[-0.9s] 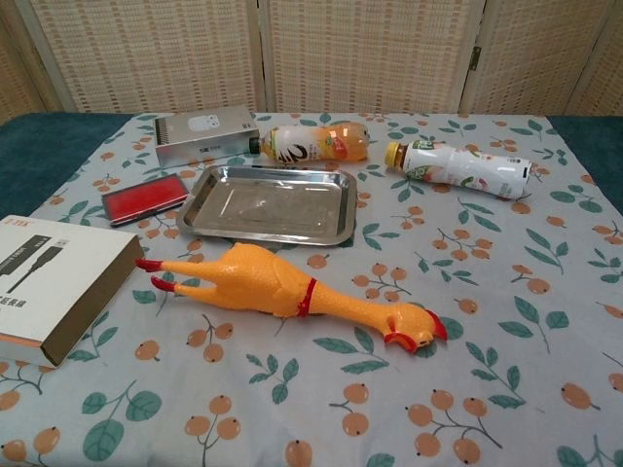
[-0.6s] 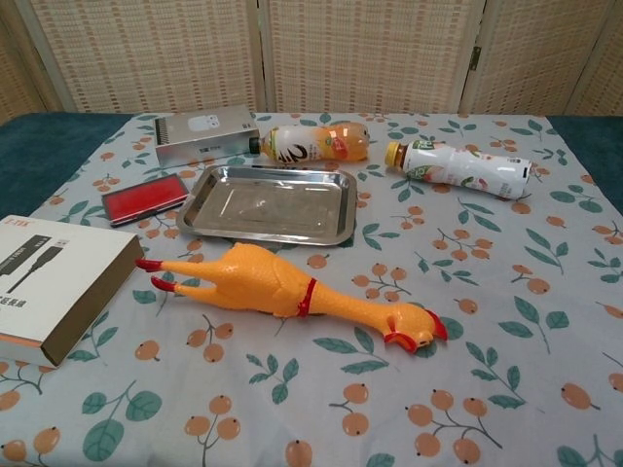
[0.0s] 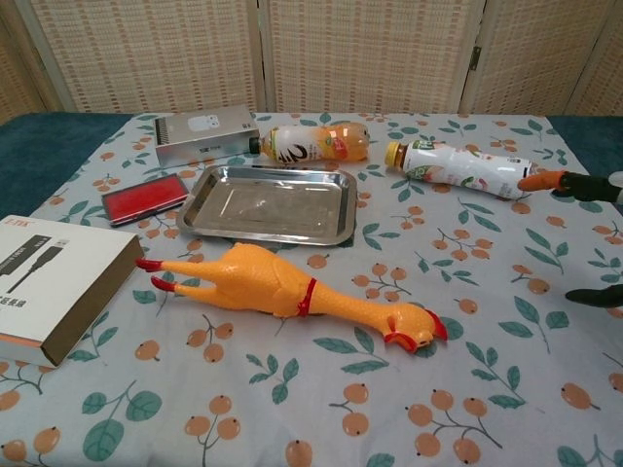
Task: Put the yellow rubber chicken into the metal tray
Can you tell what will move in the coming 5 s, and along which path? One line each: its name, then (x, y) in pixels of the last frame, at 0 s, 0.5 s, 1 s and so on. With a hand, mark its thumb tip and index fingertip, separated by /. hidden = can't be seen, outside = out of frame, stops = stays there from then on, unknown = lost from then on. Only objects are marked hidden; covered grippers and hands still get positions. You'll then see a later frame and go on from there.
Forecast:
yellow rubber chicken: (288, 293) (288, 293) (288, 293) (288, 293) (300, 286) (316, 260) (316, 225) (290, 205) (259, 183) (237, 172) (226, 157)
left robot hand: outside outside outside outside outside outside (40, 283)/(90, 190) (113, 261)/(153, 169) (150, 244)/(183, 157) (170, 232)/(198, 148) (169, 176)/(182, 126)
right robot hand: (567, 296)/(519, 185) (417, 301)/(393, 241) (368, 325)/(349, 275) (370, 333)/(363, 300) (381, 308)/(378, 281) (394, 273)/(393, 247) (392, 229)/(392, 204) (367, 196)/(368, 167) (335, 176)/(337, 147) (311, 166)/(315, 139) (304, 162)/(309, 136)

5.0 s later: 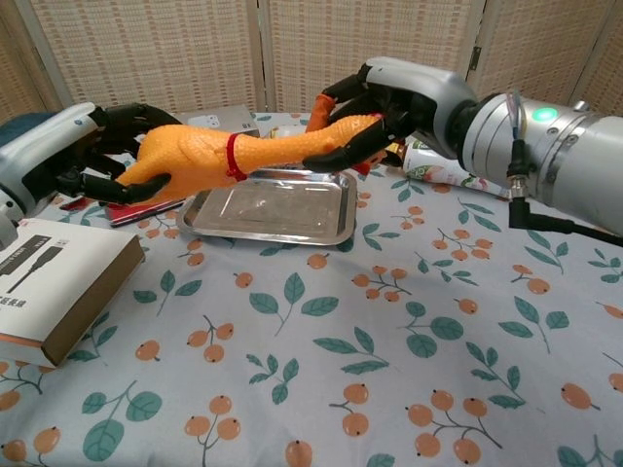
yellow rubber chicken: (226, 157) (223, 155) (229, 170) (230, 180) (228, 178) (232, 183) (257, 190) (291, 143) (309, 130) (301, 160) (288, 189)
left robot hand: (169, 176)/(182, 126) (165, 173)/(179, 124) (171, 200)/(191, 133) (177, 215)/(203, 151) (179, 209)/(205, 157) (181, 211)/(205, 162) (182, 246)/(214, 167) (120, 190)/(148, 108) (73, 174)/(96, 96) (64, 175)/(84, 104) (65, 173)/(86, 103)
right robot hand: (304, 162)/(309, 136) (303, 165)/(310, 138) (307, 161)/(312, 136) (306, 162)/(311, 137) (305, 163)/(311, 136) (310, 161)/(315, 136) (325, 162)/(328, 136) (361, 119)/(366, 92) (370, 123)/(378, 101) (358, 165)/(372, 146) (345, 197)/(357, 173)

